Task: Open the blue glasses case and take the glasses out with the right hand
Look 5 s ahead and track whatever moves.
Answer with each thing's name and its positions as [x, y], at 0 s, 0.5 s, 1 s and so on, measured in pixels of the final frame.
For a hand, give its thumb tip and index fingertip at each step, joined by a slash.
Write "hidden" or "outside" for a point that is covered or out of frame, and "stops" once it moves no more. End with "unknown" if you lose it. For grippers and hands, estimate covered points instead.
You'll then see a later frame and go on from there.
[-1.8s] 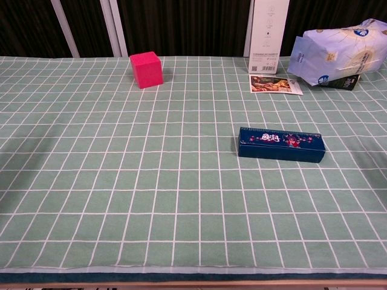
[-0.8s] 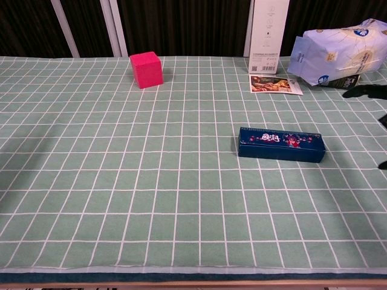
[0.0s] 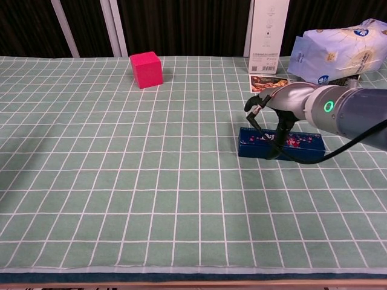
blue glasses case: [281, 145] [281, 145] [281, 145] [282, 145] [282, 141] [282, 137] [281, 138] [281, 138] [273, 146] [273, 173] [337, 195]
wire-frame glasses: hidden hidden hidden hidden hidden hidden hidden hidden hidden [288, 181] [354, 187]
right robot hand: [269, 157]/[246, 110] [266, 154]/[244, 116] [262, 153]/[242, 121] [262, 151]/[242, 123] [268, 139]/[249, 118] [275, 119]/[257, 103] [275, 115]/[251, 89] [298, 147]/[273, 125] [284, 168]/[261, 147] [305, 188]/[285, 176] [382, 194]/[358, 174]

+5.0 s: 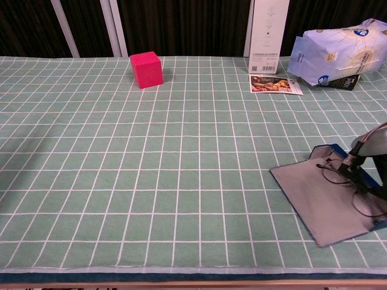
blue glasses case: [336, 195] [356, 195] [365, 195] [365, 195] [365, 195] [365, 195] [365, 195] [365, 196] [363, 198] [362, 201] [353, 197]
wire-frame glasses: [353, 188] [369, 180] [376, 177] [376, 177] [376, 177] [376, 177] [376, 177] [376, 177] [374, 179] [373, 181] [361, 177]
right robot hand: [382, 195]/[357, 175] [385, 181]/[377, 164] [386, 172]/[379, 158] [383, 167]/[371, 156] [382, 166]/[367, 148] [381, 168]/[364, 143] [382, 172]/[368, 154] [386, 171]/[372, 159] [385, 173]/[371, 161] [384, 175]/[370, 163] [368, 171]/[355, 159]

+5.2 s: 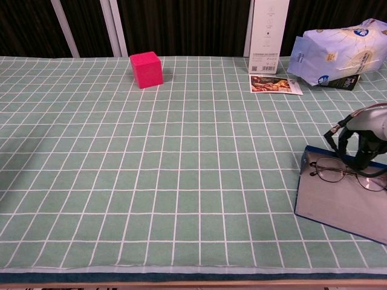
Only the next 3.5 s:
blue glasses case: [346, 193] [301, 167] [274, 146] [257, 135] [251, 132] [240, 120] stops
wire-frame glasses: [349, 174] [301, 147] [275, 130] [261, 135] [264, 169] stops
right robot hand: [355, 167]/[342, 156] [304, 141]/[294, 129] [279, 123]/[269, 110] [260, 115]/[253, 99] [253, 113]/[246, 99] [242, 106]/[234, 83] [272, 125]/[261, 65] [322, 134]/[302, 65]

